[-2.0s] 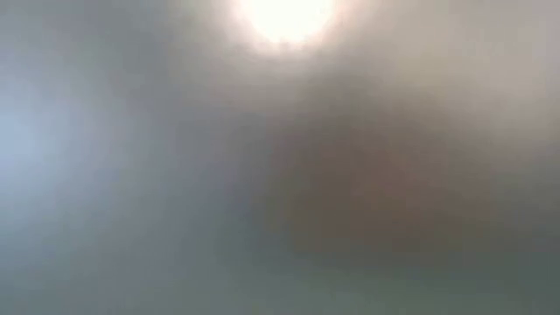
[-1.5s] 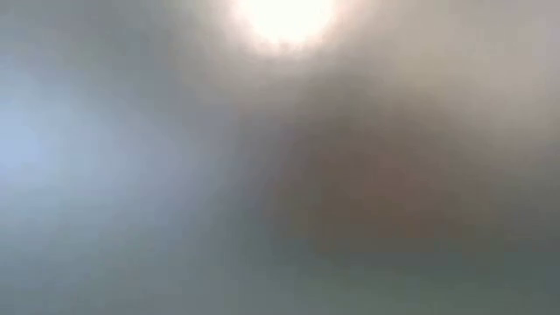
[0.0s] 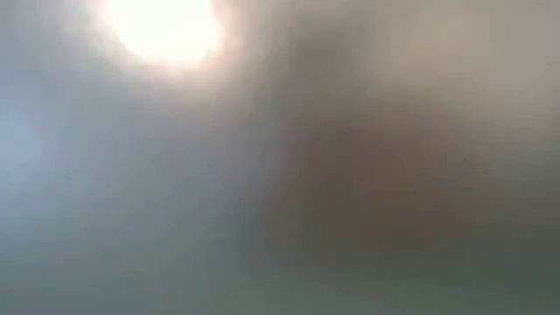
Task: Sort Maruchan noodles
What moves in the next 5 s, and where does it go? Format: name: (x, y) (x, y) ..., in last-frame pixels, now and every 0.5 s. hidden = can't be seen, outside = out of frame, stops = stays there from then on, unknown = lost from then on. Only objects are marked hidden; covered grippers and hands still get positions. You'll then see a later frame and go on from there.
blurry brown object: (376, 188) (376, 188) (387, 168) (398, 148) (403, 144) (389, 192) (389, 192) (389, 192) (389, 188) stops

